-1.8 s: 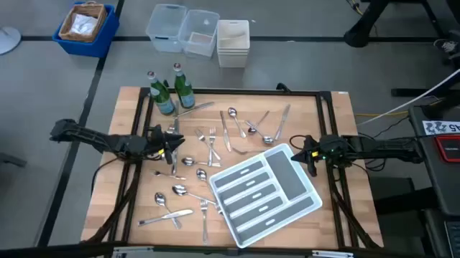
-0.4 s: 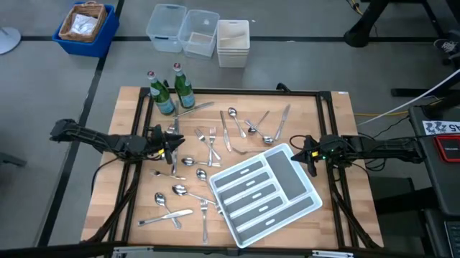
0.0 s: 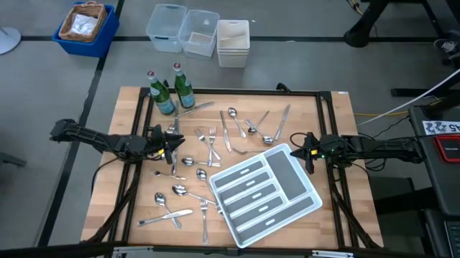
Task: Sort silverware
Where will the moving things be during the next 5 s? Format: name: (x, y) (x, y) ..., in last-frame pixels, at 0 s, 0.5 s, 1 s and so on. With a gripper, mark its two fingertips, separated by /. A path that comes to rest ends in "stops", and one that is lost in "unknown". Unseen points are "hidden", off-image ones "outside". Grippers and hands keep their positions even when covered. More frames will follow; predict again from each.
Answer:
robot's left gripper: (184, 137)/(185, 140) (184, 137)/(185, 139) (184, 134)/(184, 136) (194, 146)/(195, 149) (206, 141)/(209, 145) (208, 145)/(213, 147) (208, 149)/(214, 151) (213, 143)/(219, 144) (212, 144)/(217, 145) stops
robot's right gripper: (290, 154)/(290, 154) (286, 148)/(286, 147) (290, 127)/(290, 127) (293, 123)/(293, 122) (296, 115)/(296, 113) (293, 104)/(296, 102) (291, 101)/(295, 98) stops

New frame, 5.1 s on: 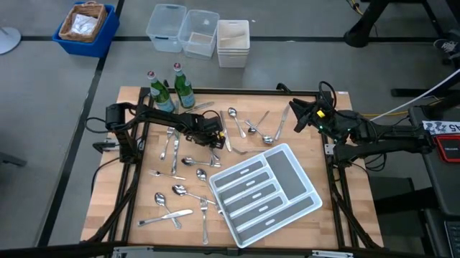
silver fork: (212, 146) (210, 146) (211, 144) (227, 149) (233, 166) (233, 172) (233, 173) stops
robot's left gripper: (209, 145)/(215, 146) (210, 145)/(211, 146) (212, 144)/(213, 144) (231, 144)/(231, 144) (237, 164)/(238, 165) (236, 171)/(236, 171) (236, 171)/(236, 172) (237, 169)/(238, 172) (235, 156)/(236, 158) (228, 153)/(229, 155) (227, 153)/(228, 156)
robot's right gripper: (290, 101)/(293, 99) (290, 101)/(293, 99) (290, 101)/(293, 99) (290, 102)/(293, 99) (284, 104)/(288, 101) (272, 113)/(276, 110) (279, 111)/(284, 110) (282, 116)/(287, 116) (278, 122)/(282, 124) stops

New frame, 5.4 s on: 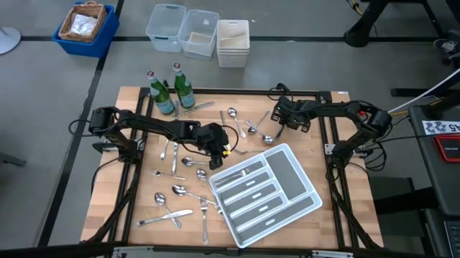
silver table knife: (284, 123) (285, 123) (286, 124) (283, 120) (274, 115) (263, 109) (250, 107) (241, 118) (243, 141) (249, 161) (253, 174)
robot's left gripper: (227, 153)/(228, 156) (227, 153)/(228, 156) (227, 153)/(228, 156) (227, 153)/(228, 156) (226, 146)/(227, 148) (215, 135)/(216, 137) (206, 134)/(207, 137) (201, 136)/(202, 138) (199, 136)/(201, 139) (199, 140)/(201, 142) (199, 140)/(201, 142)
robot's right gripper: (286, 126)/(291, 127) (287, 126)/(289, 127) (285, 124)/(287, 125) (281, 121)/(282, 122) (272, 114)/(274, 115) (264, 109)/(265, 110) (248, 102)/(248, 102) (238, 114)/(238, 113) (239, 143)/(238, 142) (254, 166)/(252, 165) (258, 174)/(257, 172)

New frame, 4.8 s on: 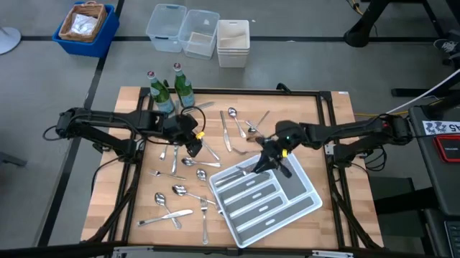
silver table knife: (253, 172) (252, 178) (251, 184) (245, 187) stops
robot's right gripper: (255, 173)/(254, 171) (258, 178)/(257, 176) (256, 183)/(254, 181) (250, 184)/(249, 182) (238, 176)/(237, 174) (226, 154)/(226, 151) (233, 129)/(233, 126) (234, 116)/(235, 114) (234, 116)/(234, 114) (237, 113)/(238, 111) (246, 113)/(246, 111)

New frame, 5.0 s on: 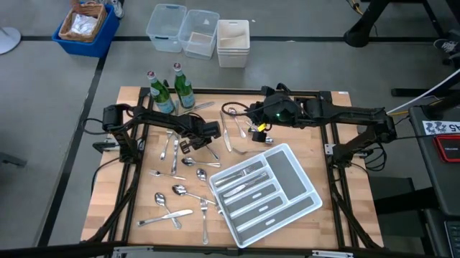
silver fork: (206, 145) (206, 145) (206, 145) (205, 145) (204, 145) (208, 143) (226, 147) (230, 161) (232, 167) (233, 171) (234, 174)
white plastic bag: (84, 25) (84, 11) hidden hidden hidden hidden hidden hidden hidden hidden hidden
robot's left gripper: (203, 145)/(206, 143) (203, 143)/(206, 142) (203, 144)/(206, 143) (202, 144)/(204, 142) (203, 142)/(203, 142) (211, 136)/(211, 136) (233, 141)/(233, 141) (233, 163)/(233, 163) (232, 169)/(232, 170) (232, 168)/(233, 171) (233, 163)/(233, 166)
robot's right gripper: (246, 113)/(246, 111) (260, 117)/(261, 115) (258, 118)/(259, 117) (258, 119)/(259, 118) (258, 119)/(259, 118) (258, 119)/(259, 118) (259, 119)/(259, 117) (259, 117)/(260, 116) (259, 117)/(260, 116) (262, 124)/(263, 121) (261, 132)/(263, 129)

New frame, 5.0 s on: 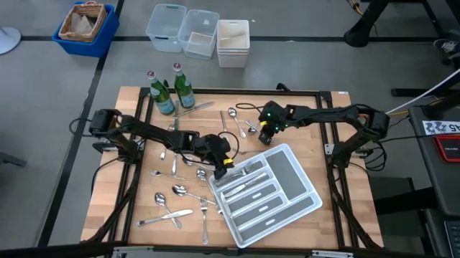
silver spoon: (260, 133) (260, 133) (260, 133) (255, 143) (250, 153) (244, 163) (252, 188) (253, 196) stops
robot's left gripper: (233, 163)/(233, 166) (217, 149)/(217, 151) (196, 146)/(197, 147) (192, 151)/(193, 152) (191, 152)/(191, 153) (191, 152)/(191, 153) (191, 152)/(191, 153) (191, 154)/(191, 155) stops
robot's right gripper: (261, 132)/(263, 129) (258, 132)/(260, 129) (259, 134)/(260, 132) (258, 134)/(259, 133) (254, 133)/(254, 133) (246, 166)/(246, 166) (252, 190)/(252, 190) (255, 197)/(255, 196) (255, 199)/(254, 196) (250, 201)/(250, 198) (231, 190)/(232, 187)

